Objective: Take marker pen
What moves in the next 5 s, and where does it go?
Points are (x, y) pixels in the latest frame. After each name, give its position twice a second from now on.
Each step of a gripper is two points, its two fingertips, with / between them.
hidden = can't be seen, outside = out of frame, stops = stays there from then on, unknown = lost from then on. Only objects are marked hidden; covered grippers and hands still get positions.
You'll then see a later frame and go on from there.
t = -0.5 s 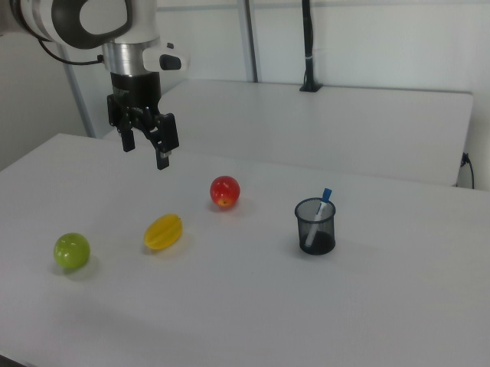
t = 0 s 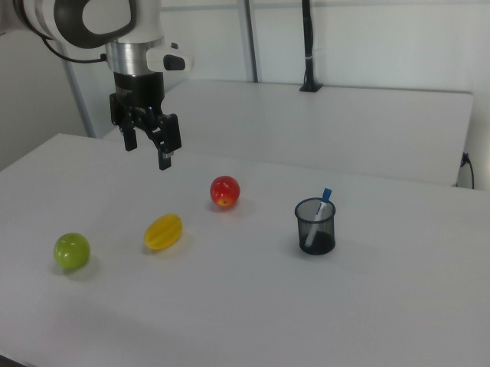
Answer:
blue and white marker pen: (318, 217) (318, 217) (318, 217) (318, 217) (318, 217) (318, 217) (318, 217) (318, 217) (318, 218) (320, 216) (331, 202)
gripper: (166, 167)/(135, 150) (183, 166)/(152, 146) (257, 163)/(227, 143) (322, 180)/(294, 158) (332, 192)/(305, 171) (347, 192)/(319, 173) (341, 192)/(319, 178) (340, 200)/(322, 190) (339, 203)/(323, 193) (335, 197)/(330, 194) (345, 182)/(340, 179)

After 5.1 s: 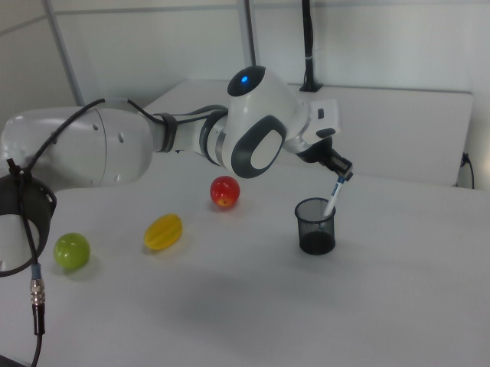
blue and white marker pen: (333, 199) (305, 193) (276, 188) (250, 187) (230, 206) (211, 226) (198, 243) (204, 252) stops
gripper: (349, 176)/(344, 173) (360, 147)/(355, 144) (328, 151)/(323, 147) (263, 166)/(258, 163) (217, 183)/(211, 180) (210, 207)/(204, 205) (215, 222)/(209, 221) (218, 224)/(209, 222) (218, 222)/(207, 219) (236, 185)/(207, 176) (223, 173)/(194, 161)

